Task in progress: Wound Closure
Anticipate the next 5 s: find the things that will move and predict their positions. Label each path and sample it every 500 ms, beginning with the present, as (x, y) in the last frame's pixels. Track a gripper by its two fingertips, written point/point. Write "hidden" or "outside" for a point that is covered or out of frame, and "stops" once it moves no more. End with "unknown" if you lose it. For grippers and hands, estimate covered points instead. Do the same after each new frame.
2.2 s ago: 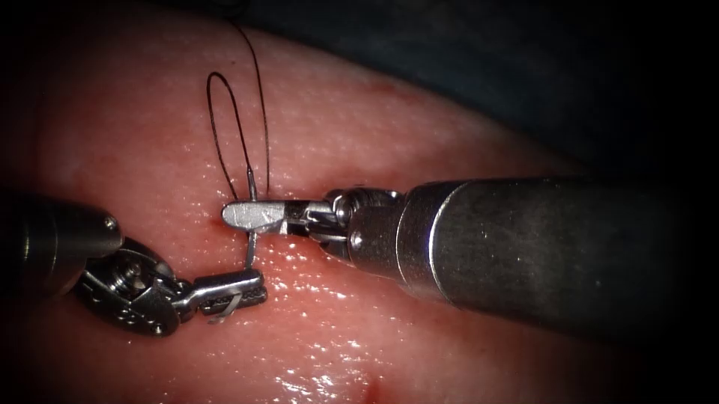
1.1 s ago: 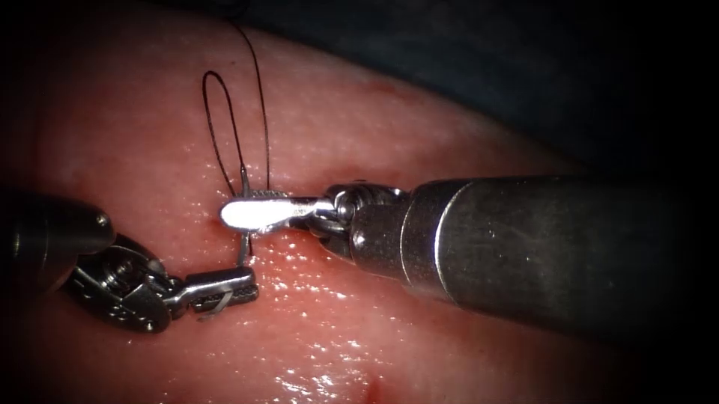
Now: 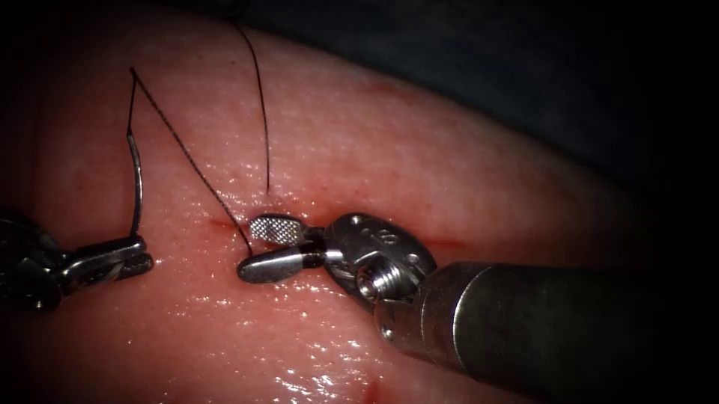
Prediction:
curved suture needle: (138, 194) (121, 200) (117, 206) (125, 214) (131, 219) (137, 211) (155, 174) (143, 193) (125, 198) (101, 156) (101, 145)
black suture thread: (202, 140) (197, 144) (195, 145) (197, 146) (199, 146) (199, 144) (211, 172) (203, 213) (192, 224) (185, 189) (184, 178)
left gripper: (144, 242)/(152, 263) (127, 254)/(136, 274) (122, 264)/(133, 285) (131, 272)/(140, 293) (137, 277)/(146, 299) (144, 270)/(152, 292) (161, 222)/(169, 241) (146, 244)/(155, 265) (127, 250)/(135, 272) (103, 206)/(110, 229) (103, 194)/(111, 216)
right gripper: (250, 227)/(238, 270) (256, 229)/(245, 282) (249, 226)/(234, 282) (244, 226)/(233, 264) (233, 241)/(229, 250) (231, 239)/(228, 248) (218, 288)/(215, 299) (182, 361)/(179, 373) (151, 386)/(147, 397) (233, 302)/(226, 364) (246, 280)/(241, 332)

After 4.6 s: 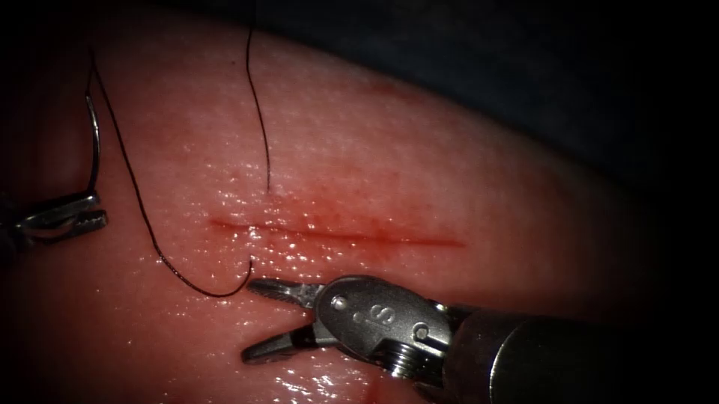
curved suture needle: (97, 148) (102, 144) (108, 140) (116, 146) (128, 167) (134, 171) stops
black suture thread: (183, 182) (184, 177) (185, 172) (184, 187) (180, 229) (176, 238) (172, 231) (170, 229) (170, 229) (168, 223) (167, 219)
left gripper: (98, 198)/(106, 220) (105, 193)/(113, 215) (112, 189)/(119, 210) (121, 194)/(129, 215) (134, 215)/(142, 235) (140, 218)/(148, 239) stops
right gripper: (249, 285)/(242, 357) (246, 278)/(241, 326) (242, 271)/(240, 296) (239, 267)/(239, 277) outside outside outside (249, 331)/(254, 403) (257, 258)/(257, 329) (247, 267)/(246, 299) (240, 271)/(239, 281)

